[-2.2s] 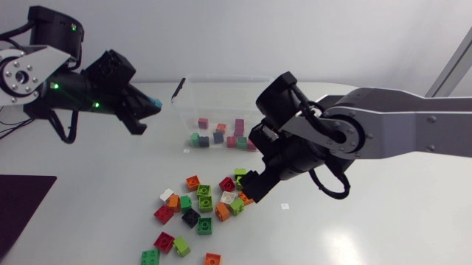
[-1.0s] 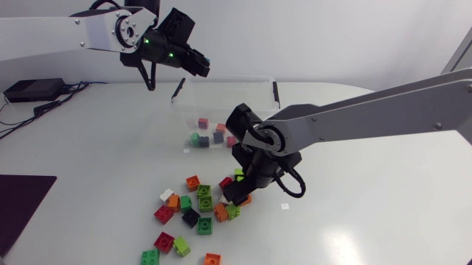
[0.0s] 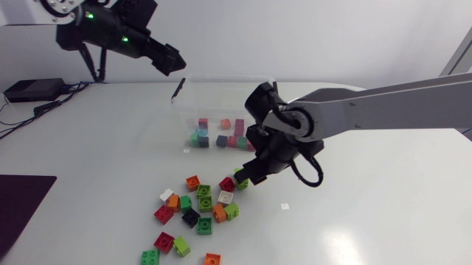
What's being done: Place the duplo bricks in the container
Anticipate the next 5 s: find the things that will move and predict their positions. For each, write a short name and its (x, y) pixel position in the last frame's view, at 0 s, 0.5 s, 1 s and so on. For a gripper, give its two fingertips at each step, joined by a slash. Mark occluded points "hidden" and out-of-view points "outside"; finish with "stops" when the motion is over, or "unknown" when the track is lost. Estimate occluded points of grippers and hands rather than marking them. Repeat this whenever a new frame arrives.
orange duplo brick: (258, 178) (262, 129) (252, 89) (242, 95) (242, 135) (237, 134) (237, 134) (237, 134) hidden hidden hidden
white duplo brick: (167, 196) (167, 196) (167, 196) (167, 196) (167, 196) (162, 191) (162, 191) (161, 187) (156, 170) (151, 153) (150, 135)
robot's left gripper: (165, 56)/(188, 71) (139, 134)/(153, 159) (147, 168)/(158, 193) (151, 179)/(163, 203) (156, 179)/(168, 203) (158, 188)/(170, 211) (154, 187)/(163, 205) (162, 186)/(166, 203) (156, 195)/(158, 203) (147, 169)/(149, 178) (150, 138)/(153, 147)
robot's right gripper: (252, 184)/(262, 179) (258, 137)/(268, 133) (245, 83)/(256, 81) (233, 81)/(244, 79) (225, 83)/(250, 76) (235, 83)/(266, 74) (244, 134)/(274, 117) (250, 165)/(276, 143) (250, 188)/(275, 167) (237, 194)/(260, 178) (235, 188)/(252, 178)

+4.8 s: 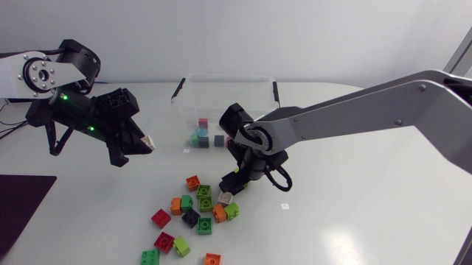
white duplo brick: (147, 143) (153, 122) (164, 96) (188, 79) (206, 88) (209, 134) stops
lime green duplo brick: (243, 183) (244, 183) (258, 181) (271, 155) (271, 137) (259, 102) (249, 92) hidden (257, 127) stops
robot's left gripper: (148, 146)/(151, 155) (151, 126)/(154, 135) (165, 99)/(170, 107) (197, 81)/(203, 87) (198, 71)/(212, 80) (163, 58)/(188, 74) (157, 109)/(176, 132) (164, 132)/(179, 157) (177, 169)/(185, 195) (184, 167)/(190, 192) (190, 172)/(194, 195)
robot's right gripper: (236, 192)/(256, 179) (237, 188)/(250, 180) (254, 184)/(263, 179) (265, 160)/(276, 155) (267, 139)/(277, 135) (254, 103)/(265, 100) (243, 94)/(254, 91) (237, 87)/(248, 85) (230, 79)/(259, 72) (248, 92)/(281, 82) (260, 123)/(292, 110)

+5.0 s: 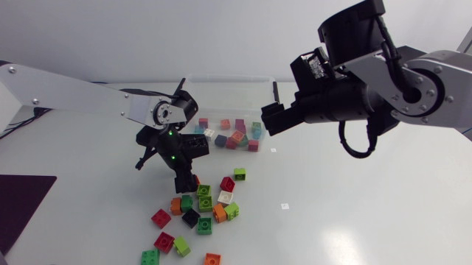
orange duplo brick: (193, 183) (194, 184) (191, 180) (183, 169) (172, 143) (171, 116) (176, 93) (181, 89) (193, 78) (206, 84) (206, 132)
lime green duplo brick: (240, 174) (240, 174) (240, 174) (240, 174) (240, 174) (240, 173) (242, 172) (242, 172) (242, 172) (251, 160) hidden
robot's left gripper: (190, 172)/(194, 195) (193, 181)/(195, 197) (190, 181)/(192, 190) (182, 170)/(184, 178) (172, 143)/(175, 152) (171, 116)/(176, 124) (175, 92)/(181, 100) (175, 89)/(182, 97) (192, 77)/(199, 83) (203, 82)/(210, 87) (174, 70)/(195, 84)
robot's right gripper: (260, 123)/(292, 110) (265, 153)/(294, 139) (246, 181)/(273, 166) (234, 174)/(262, 167) (230, 181)/(255, 176) (235, 183)/(252, 179) (237, 179)/(251, 177) (234, 176)/(251, 173) (238, 176)/(247, 174) (246, 165)/(257, 162) (248, 131)/(259, 129)

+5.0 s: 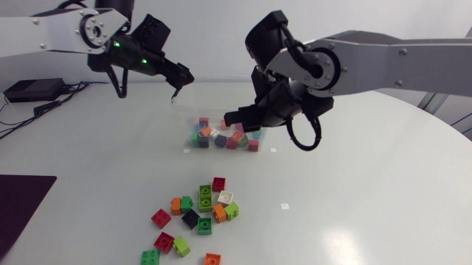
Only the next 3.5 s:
robot's left gripper: (174, 70)/(195, 84) (145, 101)/(165, 123) (142, 159)/(153, 187) (147, 182)/(160, 210) (143, 201)/(160, 223) (149, 209)/(166, 230) (153, 221)/(159, 229) (152, 222)/(158, 231)
robot's right gripper: (248, 131)/(259, 129) (238, 91)/(249, 90) (235, 91)/(245, 90) (231, 86)/(257, 84) (237, 88)/(269, 83) (250, 113)/(282, 107) (247, 143)/(279, 129) (242, 195)/(268, 172)

